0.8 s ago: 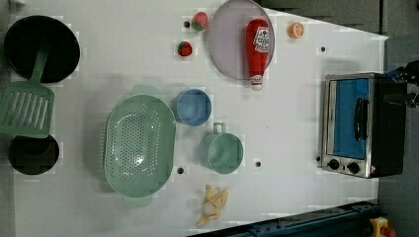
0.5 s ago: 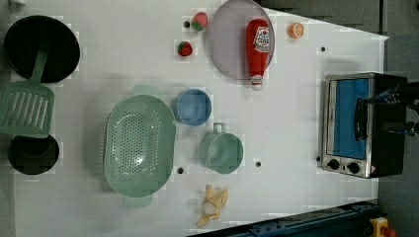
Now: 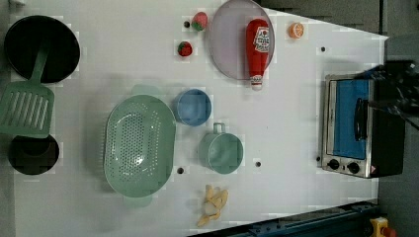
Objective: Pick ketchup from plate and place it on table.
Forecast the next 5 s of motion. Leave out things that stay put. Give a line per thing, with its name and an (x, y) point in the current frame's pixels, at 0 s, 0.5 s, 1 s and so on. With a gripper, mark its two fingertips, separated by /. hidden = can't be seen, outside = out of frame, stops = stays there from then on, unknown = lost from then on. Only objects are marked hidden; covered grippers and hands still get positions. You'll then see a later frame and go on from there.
red ketchup bottle: (258, 51) (258, 51) (258, 51) (258, 51) (258, 51) (260, 50) (268, 48) (314, 56) (346, 69) (312, 108) (288, 118)
robot gripper: (354, 77)/(369, 104) (295, 62)/(312, 80) (261, 58)/(281, 69) (252, 54)/(272, 61) (246, 50)/(268, 57) (245, 50)/(266, 56) (253, 49)/(273, 55) (295, 55)/(319, 62) (326, 68)/(352, 75) (296, 106)/(320, 112) (282, 115)/(301, 125)

